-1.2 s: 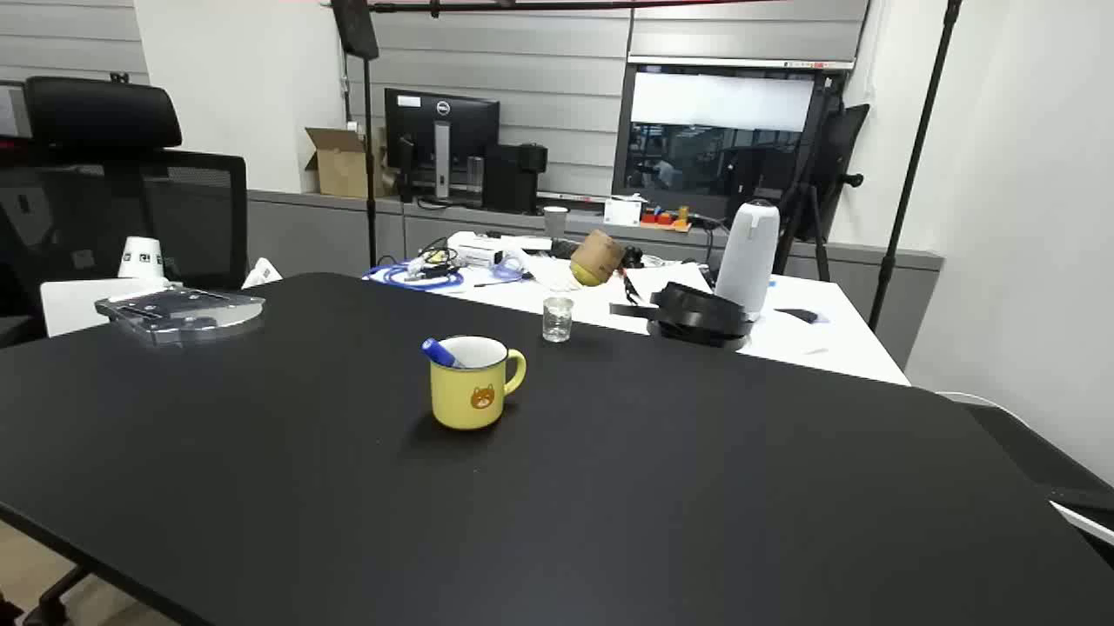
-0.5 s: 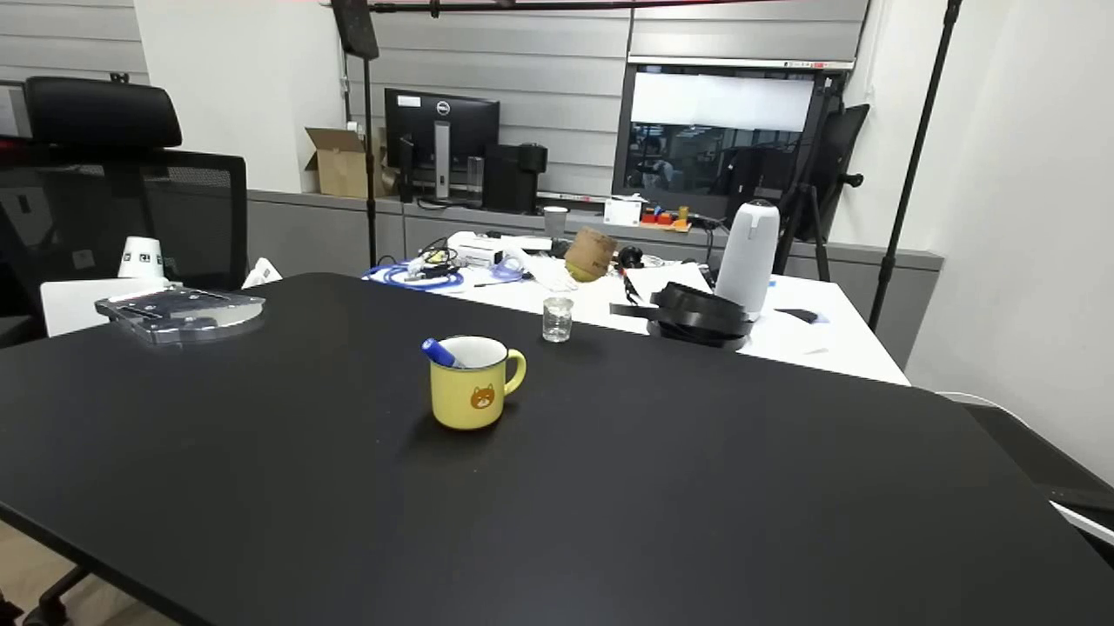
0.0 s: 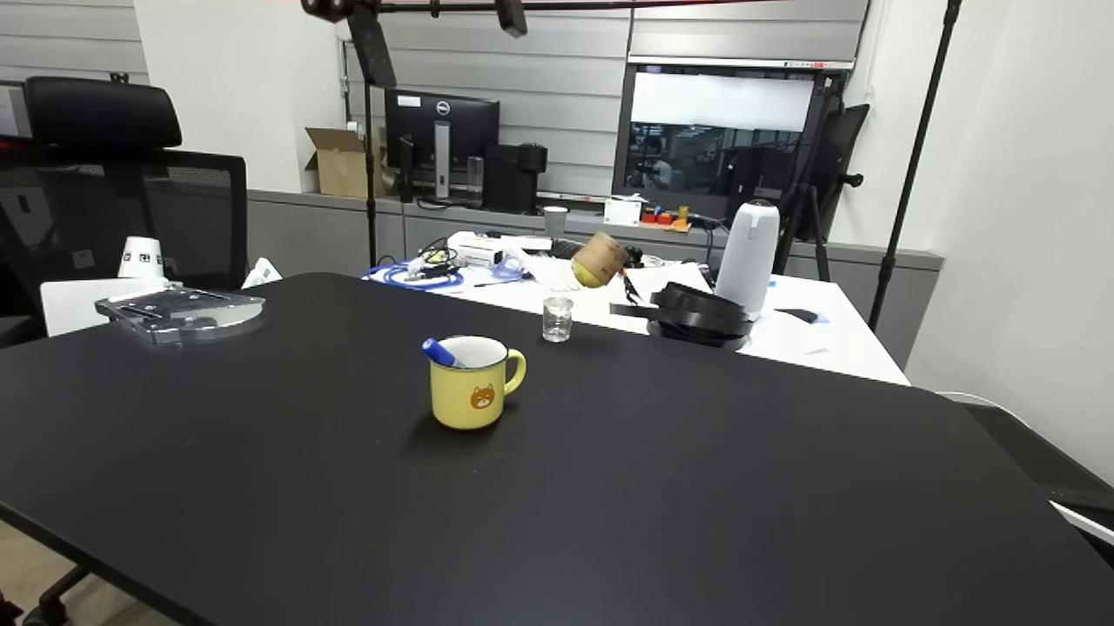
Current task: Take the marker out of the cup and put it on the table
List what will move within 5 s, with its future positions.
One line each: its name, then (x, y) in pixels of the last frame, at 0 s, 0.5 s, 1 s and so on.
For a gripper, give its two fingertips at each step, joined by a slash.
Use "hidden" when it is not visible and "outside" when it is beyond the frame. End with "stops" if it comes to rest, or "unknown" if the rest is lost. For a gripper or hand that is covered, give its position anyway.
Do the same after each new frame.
blue-capped marker: (460, 372) (460, 372) (460, 372) (460, 372) (460, 372) (460, 372) (461, 372) (465, 369) (470, 358) (468, 319) (439, 275)
gripper: (513, 33)/(392, 84) (513, 173)/(426, 209) (489, 260)/(410, 286) (478, 289)/(400, 312) (453, 312)/(379, 332) (464, 321)/(397, 339) (470, 345)/(419, 357) (447, 359)/(428, 363) (452, 351)/(438, 354) (460, 310)/(446, 314) (424, 255)/(409, 261)

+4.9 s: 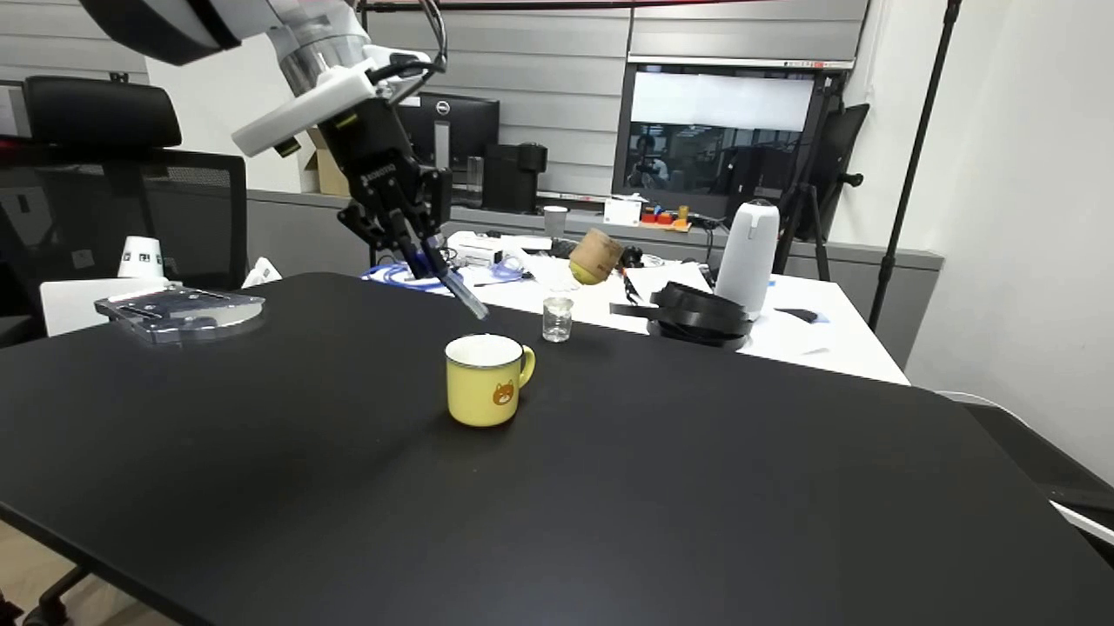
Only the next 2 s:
blue-capped marker: (453, 282) (402, 257) (404, 300) (410, 347) (416, 395)
gripper: (439, 270)/(424, 276) (391, 244)/(376, 250) (388, 288)/(373, 294) (399, 335)/(382, 342) (402, 370)/(351, 382)

